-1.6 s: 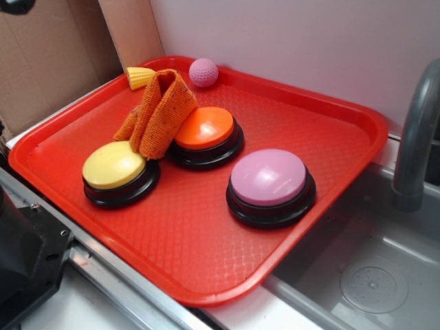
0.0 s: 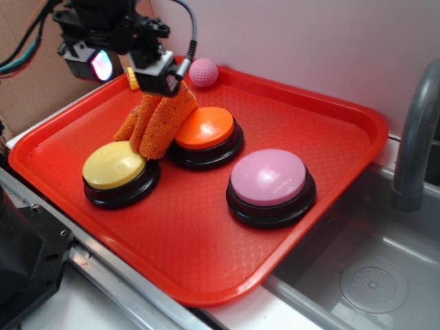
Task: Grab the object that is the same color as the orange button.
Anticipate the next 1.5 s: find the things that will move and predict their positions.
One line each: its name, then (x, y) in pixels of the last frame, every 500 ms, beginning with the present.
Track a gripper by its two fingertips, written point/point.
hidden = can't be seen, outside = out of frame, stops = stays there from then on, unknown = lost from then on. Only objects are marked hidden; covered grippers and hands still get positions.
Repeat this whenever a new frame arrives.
orange cloth: (158, 114) (158, 114) (158, 113) (157, 102)
robot's right gripper: (109, 84)/(163, 92) (143, 110)/(194, 119) (155, 117)/(188, 122) (156, 98)/(172, 102)

